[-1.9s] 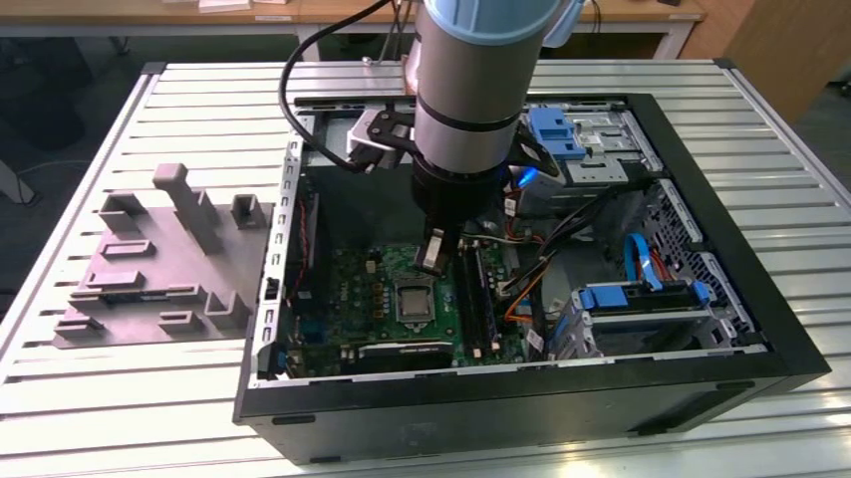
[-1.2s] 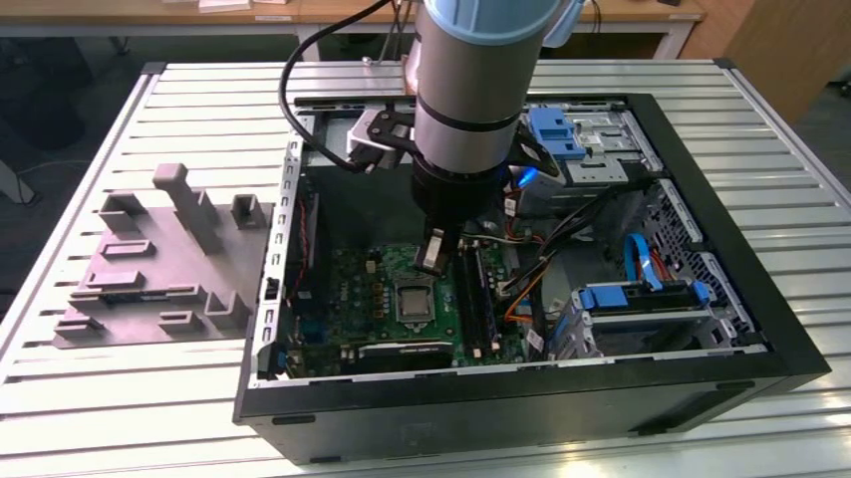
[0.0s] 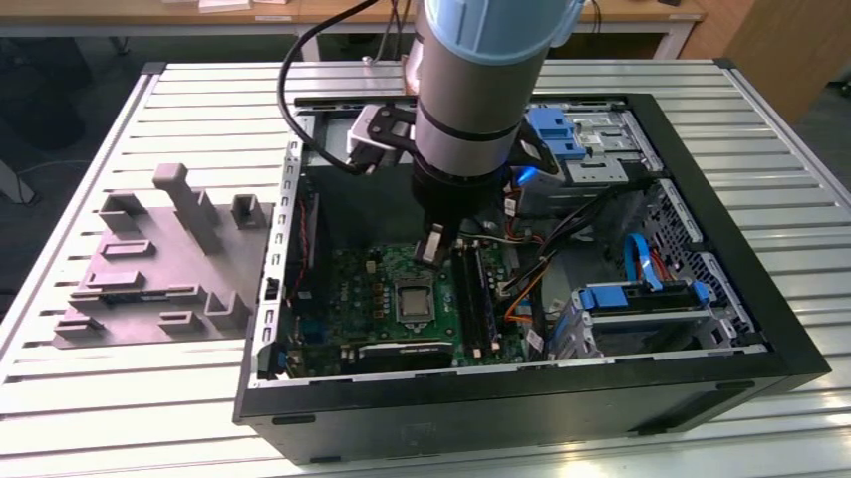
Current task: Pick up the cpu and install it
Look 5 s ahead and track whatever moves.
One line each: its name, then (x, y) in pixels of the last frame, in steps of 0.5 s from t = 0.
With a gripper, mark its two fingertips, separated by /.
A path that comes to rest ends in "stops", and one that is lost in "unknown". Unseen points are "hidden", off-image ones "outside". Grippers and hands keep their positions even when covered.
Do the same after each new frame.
gripper: (440, 256)/(440, 257) (445, 255)/(445, 255) (451, 252)/(451, 252) (454, 249)/(454, 249) (456, 245)/(456, 246) (456, 241)/(456, 242) (455, 237)/(455, 237) (452, 234)/(452, 235) (448, 235)/(448, 235) (448, 238)/(448, 238) (448, 244)/(448, 244)

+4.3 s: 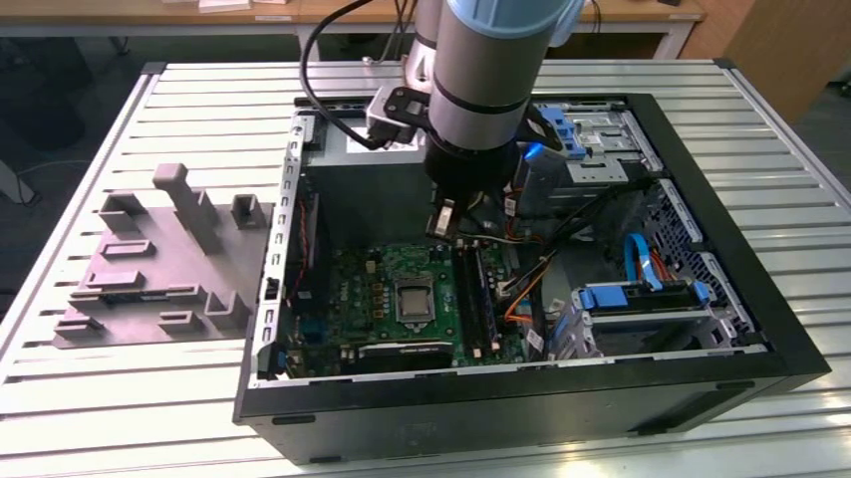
gripper: (448, 236)/(448, 237) (448, 241)/(448, 242) (448, 248)/(448, 248) (447, 251)/(447, 251) (446, 253)/(446, 253) (446, 254)/(446, 255) (446, 255)/(446, 255) (446, 255)/(446, 255) (446, 256)/(445, 256) (444, 260)/(444, 260) (445, 268)/(445, 268)

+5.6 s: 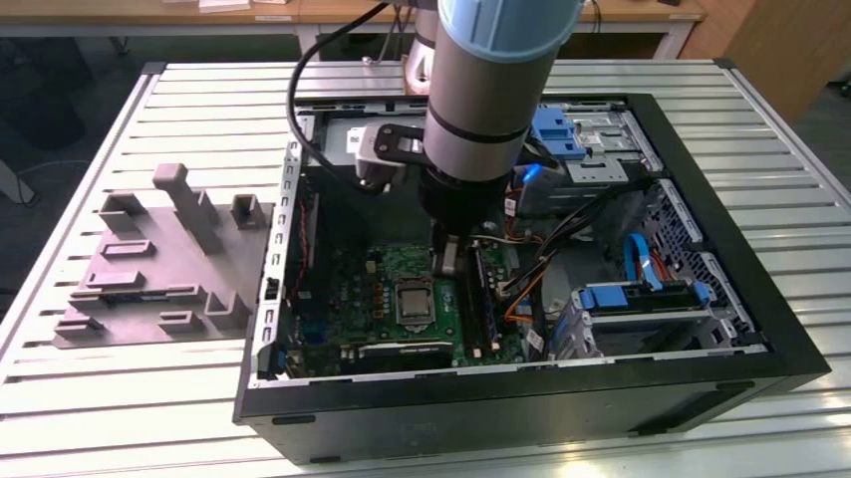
gripper: (445, 271)/(445, 271) (444, 273)/(444, 273) (444, 275)/(444, 276) (445, 280)/(445, 280) (445, 284)/(445, 285) (445, 290)/(445, 290) (445, 294)/(445, 295) (446, 301)/(446, 301) (446, 305)/(446, 306) stops

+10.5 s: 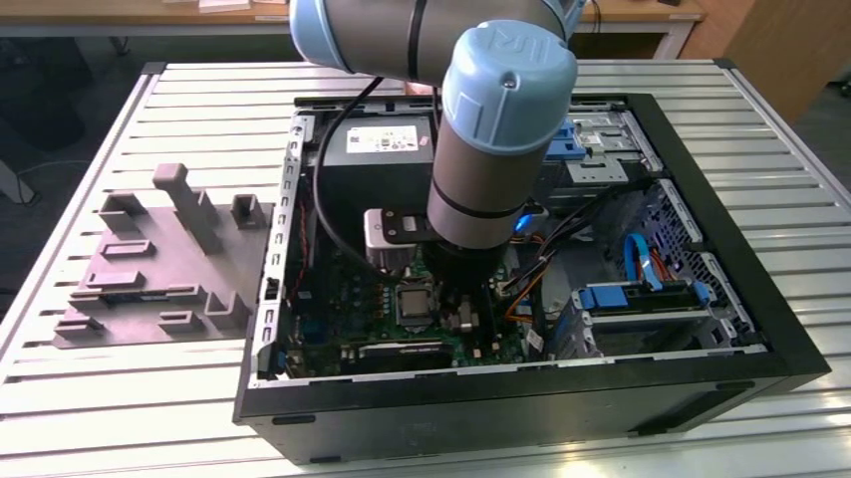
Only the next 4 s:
gripper: (448, 321)/(448, 322) (448, 322)/(448, 322) (449, 322)/(449, 323) (449, 322)/(449, 323) (449, 320)/(449, 321) (450, 316)/(450, 316) (450, 309)/(450, 309) stops

